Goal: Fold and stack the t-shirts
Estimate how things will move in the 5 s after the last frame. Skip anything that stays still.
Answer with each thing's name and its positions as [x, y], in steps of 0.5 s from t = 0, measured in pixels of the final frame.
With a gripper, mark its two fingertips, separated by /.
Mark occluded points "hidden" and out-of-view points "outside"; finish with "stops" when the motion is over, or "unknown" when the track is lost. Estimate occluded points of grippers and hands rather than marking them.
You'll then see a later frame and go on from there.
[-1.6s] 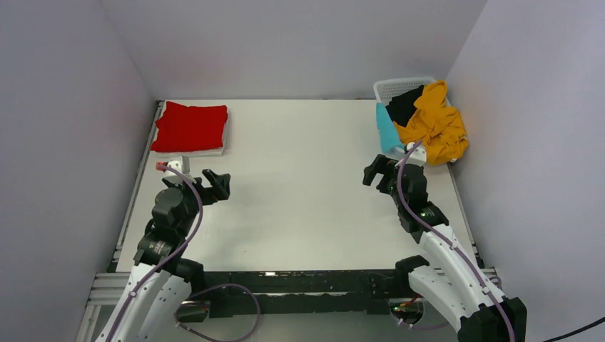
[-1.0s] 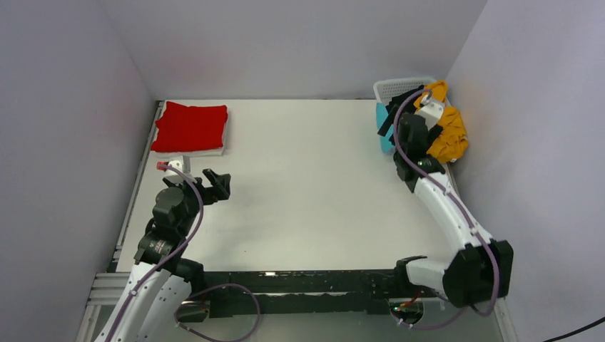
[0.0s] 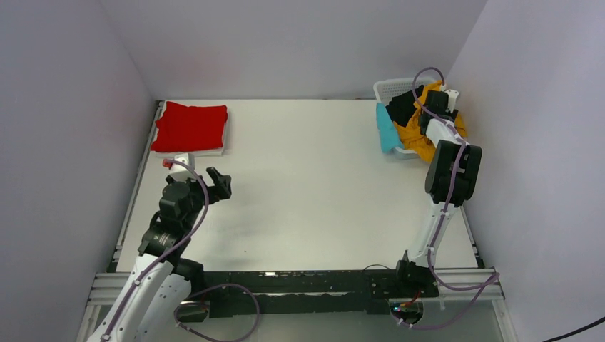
orange t-shirt: [432, 125] [430, 111] [427, 97] [351, 99] [308, 139] [288, 166] [288, 164] [288, 161] [288, 160] [287, 161] [279, 160]
robot's left gripper: [202, 181]/[229, 176] [199, 180]/[226, 175] [200, 180]/[226, 175] [205, 181]/[230, 177] [206, 182]/[232, 178] [222, 189]/[245, 183] [241, 195]/[262, 188] [253, 187]/[265, 182] [261, 178]/[261, 178] [241, 159]/[241, 159] [188, 137]/[188, 137]
robot's right gripper: [437, 132]/[447, 135] [450, 129]/[451, 129] [451, 82]/[452, 82] [369, 72]/[370, 72] [317, 111]/[318, 110] [291, 146]/[315, 140] [314, 171]/[337, 168] [286, 201]/[303, 197] [295, 188]/[297, 188] [336, 151]/[336, 151] [368, 125]/[368, 125]

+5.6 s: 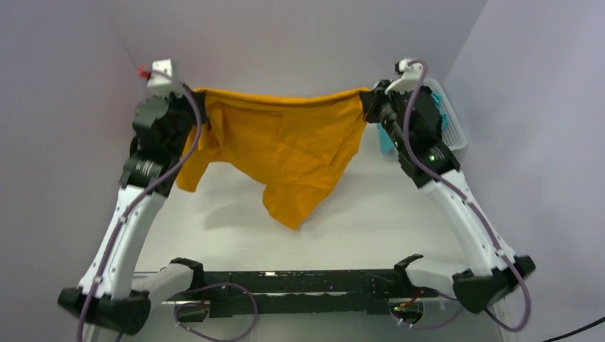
orange t-shirt: [280, 144] [300, 129] [315, 172] [317, 182] [317, 182] [317, 182] [309, 183] stops
robot's left gripper: [201, 92]/[201, 92] [217, 107]/[217, 107] [240, 176]/[261, 177] [219, 216]/[243, 208] [241, 208]/[252, 204] [255, 200]/[255, 200] [230, 211]/[230, 211] [224, 226]/[254, 225] [198, 243]/[218, 223] [208, 238]/[218, 228] [221, 223]/[221, 223]
robot's right gripper: [363, 93]/[363, 93] [377, 116]/[377, 116] [369, 164]/[396, 167] [383, 166]/[410, 178] [374, 176]/[399, 188] [340, 187]/[362, 195] [331, 188]/[353, 195] stops

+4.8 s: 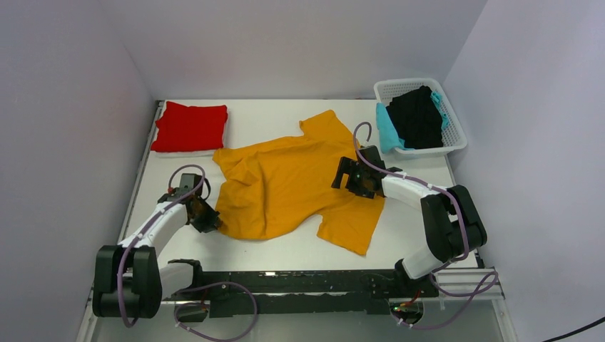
orange t-shirt: [304, 185] [305, 185] [305, 185] [305, 185] [305, 184] [305, 182] [298, 158] [280, 134] [293, 157] [296, 196] [296, 206]
robot's left gripper: [217, 228]/[218, 226] [219, 226]/[219, 226] [217, 225]/[217, 225] [217, 227]/[217, 227] [217, 228]/[217, 228] [216, 219]/[216, 219] [199, 165]/[199, 165] [123, 101]/[123, 101] [72, 105]/[72, 105] [198, 116]/[198, 116] [206, 143]/[228, 131]
robot's right gripper: [333, 186]/[356, 193] [339, 188]/[363, 195] [356, 216]/[383, 223] [353, 243]/[378, 250] [356, 244]/[372, 248] [357, 232]/[358, 232] [366, 150]/[367, 150] [403, 68]/[403, 68] [446, 39]/[447, 39] [364, 94]/[365, 94] [328, 129]/[352, 131]

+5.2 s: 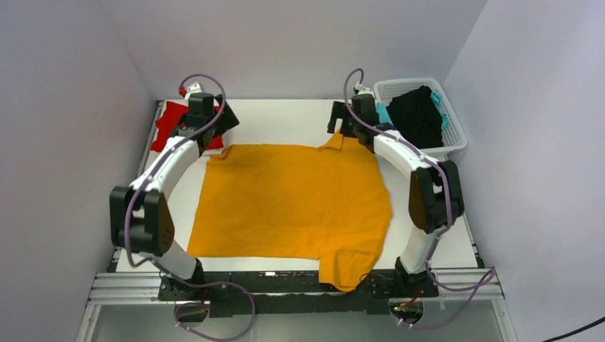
orange t-shirt: [295, 205] [295, 205] [296, 204] [300, 197] [300, 196] [300, 196] [305, 187] [312, 177] stops
robot's left gripper: [212, 132]/[234, 119] [245, 176]/[268, 169] [244, 189]/[266, 183] [243, 188]/[265, 181] [239, 186]/[262, 179] [243, 171]/[266, 164] [256, 149]/[278, 142] [262, 140]/[283, 133] [240, 160]/[264, 153] [207, 232]/[226, 217] [211, 227]/[221, 217]
robot's right gripper: [329, 126]/[352, 130] [320, 145]/[341, 150] [314, 137]/[334, 143] [302, 107]/[321, 109] [308, 116]/[328, 119] [328, 161]/[350, 167] [342, 153]/[363, 163] [346, 147]/[367, 156] [341, 161]/[366, 166] [357, 175]/[381, 185] [356, 178]/[380, 187]

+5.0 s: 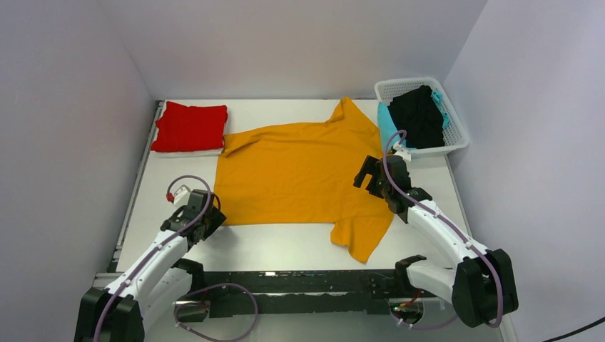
orange t-shirt: [312, 177] [312, 177] [311, 179] [310, 180] [310, 180] [310, 181] [311, 189] [310, 186] [309, 178] [309, 174] [309, 171]
robot's left gripper: [211, 228]/[221, 218] [219, 213]/[219, 213] [216, 219]/[216, 219] [215, 223]/[215, 223] [215, 223]/[215, 223] [214, 224]/[214, 224] [214, 237]/[214, 237] [219, 219]/[219, 219] [217, 201]/[217, 201] [214, 190]/[214, 190] [213, 185]/[213, 185]
robot's right gripper: [356, 178]/[380, 187] [358, 179]/[382, 189] [340, 215]/[367, 218] [352, 244]/[377, 249] [350, 252]/[364, 254] [357, 255]/[358, 255] [367, 269]/[367, 269] [367, 232]/[367, 232] [363, 199]/[363, 199] [365, 185]/[366, 185] [363, 172]/[364, 172]

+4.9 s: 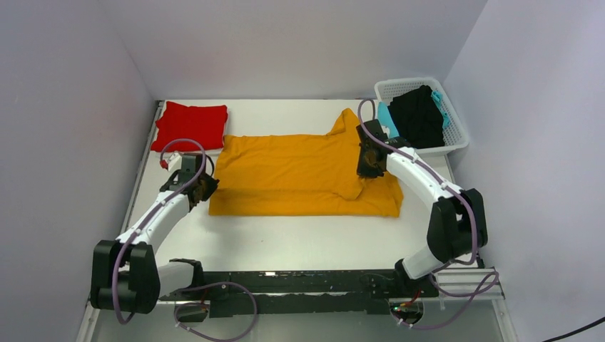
orange t-shirt: [309, 172] [308, 170] [308, 170] [308, 170] [308, 170] [308, 170] [313, 201] [311, 207] stops
robot's left gripper: [213, 186]/[213, 186] [212, 184]/[218, 177] [207, 179]/[226, 161] [224, 191]/[244, 178] [221, 190]/[243, 178] [237, 186]/[257, 175] [237, 215]/[258, 205] [216, 199]/[238, 185] [210, 173]/[230, 163] [216, 177]/[225, 173] [223, 173]/[223, 173]
robot's right gripper: [364, 176]/[365, 176] [354, 162]/[357, 162] [343, 152]/[367, 159] [332, 171]/[355, 178] [320, 143]/[340, 154] [333, 173]/[355, 182] [342, 205]/[364, 215] [345, 181]/[368, 191] [342, 154]/[367, 162] [342, 149]/[366, 157] [337, 143]/[359, 149]

